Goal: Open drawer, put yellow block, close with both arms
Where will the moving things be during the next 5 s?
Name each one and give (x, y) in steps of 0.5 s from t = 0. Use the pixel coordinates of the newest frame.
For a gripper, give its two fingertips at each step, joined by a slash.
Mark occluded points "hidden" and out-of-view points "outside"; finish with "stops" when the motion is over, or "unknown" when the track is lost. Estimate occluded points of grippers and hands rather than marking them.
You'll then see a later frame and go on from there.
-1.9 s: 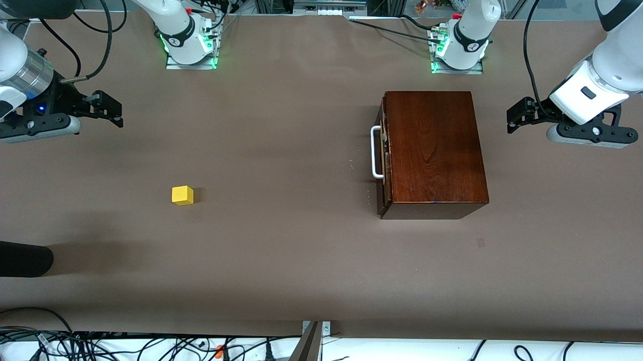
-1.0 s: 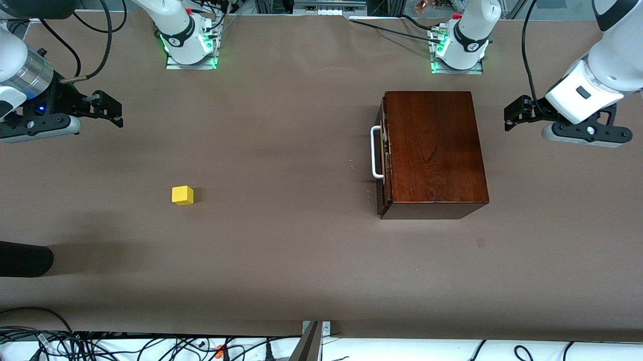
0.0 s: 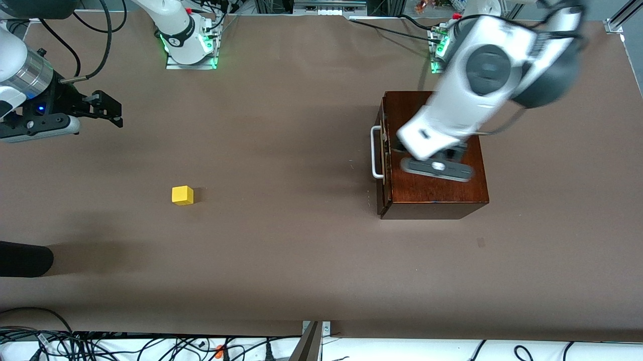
wooden drawer with white handle: (421, 154) (421, 154) (421, 154) (421, 154) (421, 154) (418, 154) (412, 154) (406, 154) (400, 154) (396, 154) (388, 154)
robot's left gripper: (399, 153)/(435, 159) (346, 157)/(378, 163) (347, 148)/(376, 150) (354, 154)/(381, 155) (348, 156)/(374, 156) (347, 156)/(373, 156) (338, 158)/(364, 158) (332, 158)/(360, 158) (323, 158)/(351, 158) (320, 157)/(347, 157) (310, 157)/(338, 158)
robot's right gripper: (79, 131)/(119, 124) (79, 131)/(119, 124) (79, 131)/(119, 124) (83, 136)/(122, 130) (115, 169)/(148, 163) (146, 196)/(175, 191) (163, 194)/(189, 190) (172, 196)/(195, 192) stops

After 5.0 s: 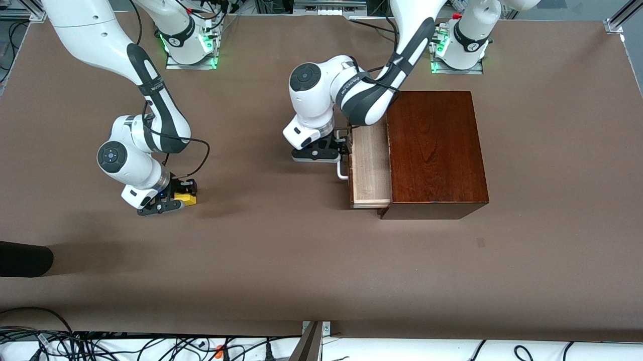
yellow block: (185, 197) (185, 197) (185, 197) (182, 195) (197, 184) (232, 161) hidden (350, 140) (363, 137) (361, 140) (360, 143)
robot's left gripper: (311, 157)/(339, 158) (307, 157)/(335, 158) (313, 153)/(341, 153) (345, 168)/(378, 169) (403, 193)/(439, 196) (465, 172)/(503, 178) (490, 141)/(530, 148) (514, 134)/(553, 144) (515, 133)/(555, 143) (518, 134)/(558, 144) (521, 137)/(563, 144)
robot's right gripper: (177, 197)/(192, 194) (177, 197)/(192, 194) (177, 197)/(192, 194) (177, 198)/(191, 195) (166, 186)/(183, 181) (203, 166)/(221, 156) (293, 152)/(307, 139) (343, 146)/(349, 131) (358, 146)/(361, 131) (360, 150)/(360, 136) (358, 153)/(356, 139)

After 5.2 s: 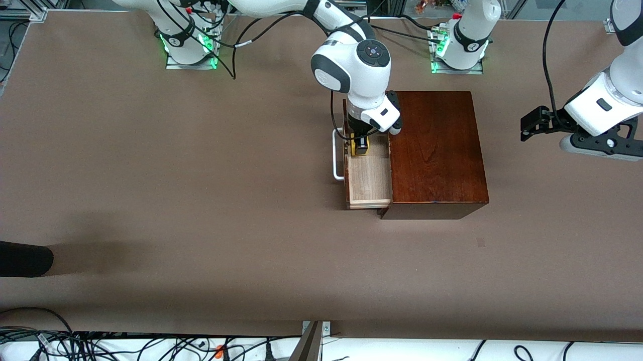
yellow block: (360, 144) (360, 146) (360, 146) (360, 146) (360, 146) (360, 146) (360, 146) (361, 146) (365, 146) (368, 146) (382, 145)
wooden drawer with white handle: (383, 154) (383, 154) (383, 154) (383, 154) (383, 154) (383, 154) (383, 154) (385, 154) (388, 154) (392, 154) (406, 154)
robot's left gripper: (523, 137)/(565, 143) (531, 135)/(573, 140) (532, 134)/(574, 139) (526, 132)/(568, 139) (439, 121)/(469, 141) (366, 128)/(381, 159) (332, 133)/(332, 162) (331, 138)/(328, 164) (334, 139)/(330, 166) (341, 138)/(337, 165) (353, 137)/(350, 165)
robot's right gripper: (358, 153)/(356, 139) (358, 155)/(356, 131) (296, 164)/(308, 133) (150, 189)/(181, 158) (84, 129)/(123, 113) (82, 130)/(121, 120) (65, 132)/(105, 125) stops

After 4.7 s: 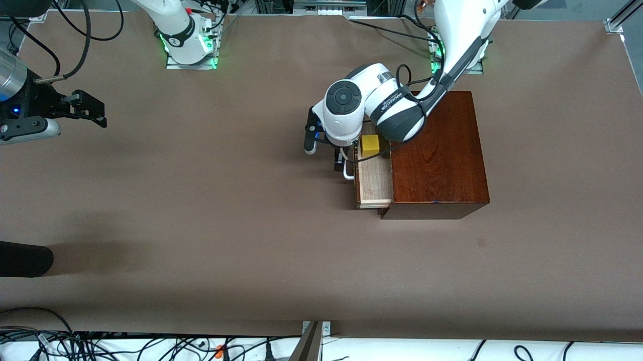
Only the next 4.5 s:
yellow block: (370, 145) (390, 145) hidden hidden hidden hidden hidden hidden hidden hidden
wooden drawer with white handle: (394, 154) (414, 154) stops
robot's left gripper: (343, 138)/(340, 165) (362, 137)/(360, 165) (378, 143)/(379, 172) (379, 141)/(384, 170) (429, 140)/(449, 170) (486, 153)/(519, 177) (501, 154)/(545, 159) (531, 154)/(574, 151) (534, 139)/(576, 138) (532, 139)/(574, 138)

